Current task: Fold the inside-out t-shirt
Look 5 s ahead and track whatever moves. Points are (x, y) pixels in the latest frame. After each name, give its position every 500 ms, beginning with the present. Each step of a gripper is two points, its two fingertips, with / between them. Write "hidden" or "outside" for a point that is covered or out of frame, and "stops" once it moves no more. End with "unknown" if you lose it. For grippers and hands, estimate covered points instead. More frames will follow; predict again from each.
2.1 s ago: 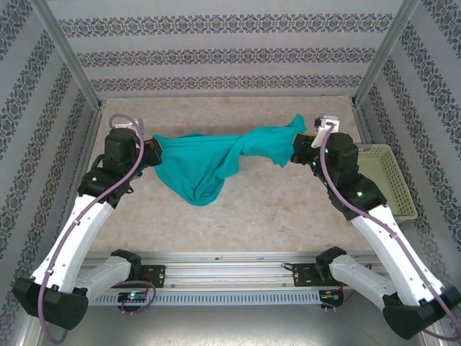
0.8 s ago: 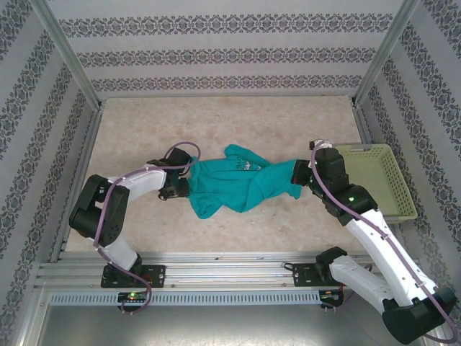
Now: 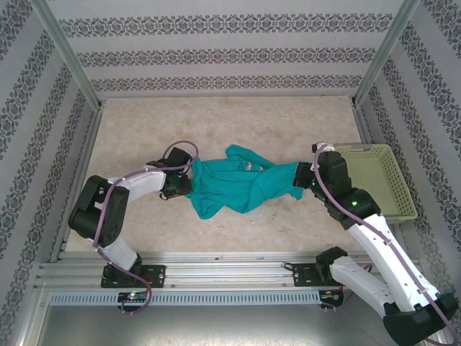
teal t-shirt: (241, 181) (243, 176) (239, 172) (234, 172) (229, 185) (228, 185) (224, 182) (220, 183) (222, 192) stops
robot's left gripper: (180, 192)/(185, 190) (174, 162)/(174, 162) (153, 140)/(153, 140) (136, 137)/(136, 137) (148, 174)/(148, 174) (147, 176)/(147, 176) (140, 175)/(140, 175) (117, 160)/(117, 160) (130, 191)/(130, 191) stops
robot's right gripper: (301, 166)/(301, 166) (314, 160)/(314, 160) (311, 154)/(311, 154) (303, 153)/(304, 153) (282, 175)/(297, 179) (272, 187)/(285, 189) (283, 185)/(283, 185) (313, 171)/(313, 171) (296, 213)/(302, 217) (285, 186)/(297, 191) (273, 180)/(274, 181)

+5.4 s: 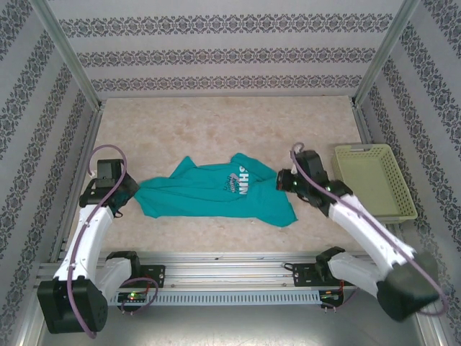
teal t-shirt: (222, 192) (220, 194) (220, 194) (220, 194) (221, 192) (223, 189) (240, 163) (248, 181) (254, 169) (256, 168) (239, 186)
robot's left gripper: (128, 188)/(128, 188) (125, 197)/(125, 197) (125, 197)/(125, 197) (125, 197)/(125, 197) (127, 195)/(127, 195) (133, 170)/(133, 170) (121, 146)/(121, 146) (133, 128)/(133, 127) (120, 139)/(120, 139) (101, 134)/(101, 134) (141, 128)/(141, 128)
robot's right gripper: (280, 177)/(280, 177) (290, 216)/(296, 220) (284, 207)/(293, 212) (284, 216)/(289, 218) (289, 210)/(289, 210) (306, 161)/(306, 161) (358, 126)/(358, 126) (371, 89)/(371, 89) (362, 101)/(362, 101) (424, 98)/(424, 98) (313, 82)/(313, 82)

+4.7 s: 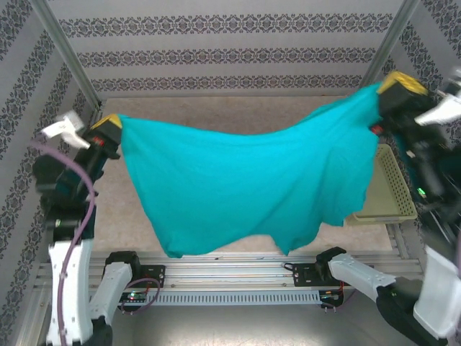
teal t-shirt: (252, 175) (230, 193) (233, 181) (232, 173) (231, 165) (230, 161) (231, 161) (231, 160) (232, 160) (233, 162) (235, 165)
robot's left gripper: (116, 116)/(116, 116) (146, 135)/(146, 135) (152, 131)/(152, 131) (141, 123)/(152, 115) (149, 164)/(166, 154) (156, 205)/(172, 198) (166, 205)/(176, 200) (173, 204)/(177, 203) (176, 202)/(176, 202) (155, 188)/(155, 188) (163, 178)/(163, 178)
robot's right gripper: (391, 74)/(391, 74) (292, 99)/(292, 99) (279, 95)/(279, 95) (267, 74)/(285, 78) (278, 119)/(297, 127) (278, 193)/(298, 199) (284, 200)/(303, 208) (287, 204)/(305, 213) (292, 210)/(296, 212) (313, 200)/(313, 200) (307, 200)/(307, 200)

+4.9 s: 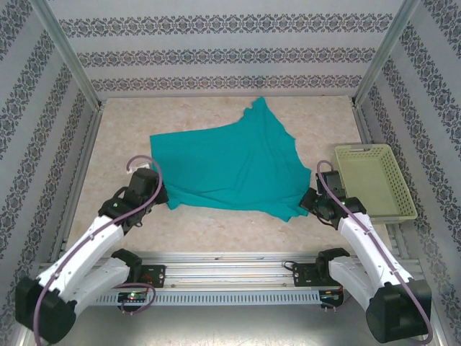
teal t-shirt: (235, 165) (235, 163) (235, 160) (235, 159) (237, 158) (236, 161) (240, 157) (241, 156) (239, 164) (240, 168) (241, 172)
robot's left gripper: (159, 187)/(159, 187) (170, 155)/(178, 154) (171, 165)/(185, 164) (177, 160)/(178, 160) (166, 152)/(166, 152) (159, 194)/(159, 194) (178, 129)/(178, 129) (180, 142)/(180, 142) (162, 194)/(163, 194) (160, 210)/(160, 210) (168, 227)/(168, 227)
robot's right gripper: (308, 202)/(308, 202) (302, 184)/(302, 184) (302, 185)/(302, 185) (303, 188)/(303, 188) (307, 189)/(307, 189) (312, 190)/(312, 190) (313, 180)/(313, 180) (313, 181)/(313, 181) (315, 187)/(315, 187) (317, 198)/(317, 198) (319, 210)/(319, 210)

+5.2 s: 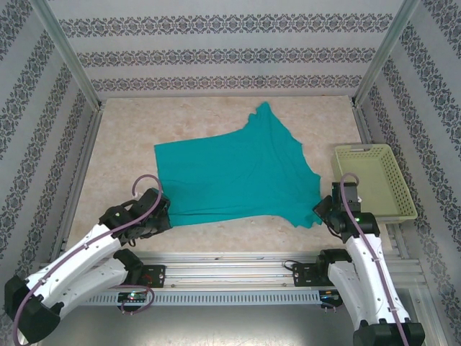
teal t-shirt: (242, 174) (243, 173) (240, 165) stops
robot's left gripper: (163, 223)/(163, 223) (160, 213)/(160, 213) (157, 187)/(157, 187) (159, 179)/(167, 176) (165, 190)/(182, 187) (159, 207)/(164, 206) (149, 209)/(158, 205) (163, 217)/(170, 215) (160, 212)/(160, 212) (144, 207)/(151, 204) (165, 194)/(178, 191)
robot's right gripper: (324, 210)/(324, 210) (324, 201)/(324, 201) (310, 162)/(310, 162) (295, 146)/(304, 150) (293, 167)/(307, 173) (300, 181)/(312, 189) (302, 181)/(313, 189) (285, 173)/(298, 179) (292, 175)/(303, 183) (293, 172)/(304, 180) (291, 157)/(304, 165)

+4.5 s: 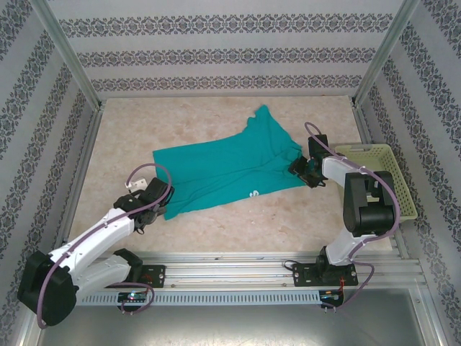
teal t-shirt: (238, 165) (238, 165) (238, 165) (238, 165) (238, 165) (237, 166) (235, 167) (232, 168) (231, 168) (230, 173) (233, 188)
robot's left gripper: (144, 207)/(152, 204) (165, 195)/(178, 191) (165, 201)/(177, 198) (157, 201)/(171, 196) (154, 180)/(169, 174) (157, 177)/(171, 172) (154, 160)/(170, 154) (148, 158)/(163, 152) (150, 156)/(160, 151) (150, 156)/(160, 152) (154, 164)/(165, 159)
robot's right gripper: (293, 172)/(304, 180) (291, 157)/(304, 164) (279, 159)/(282, 161) (270, 143)/(280, 147) (289, 155)/(300, 160) (293, 181)/(303, 188) (296, 172)/(307, 179) (281, 128)/(294, 133) (265, 127)/(277, 131) (267, 148)/(276, 151) (279, 176)/(288, 180)

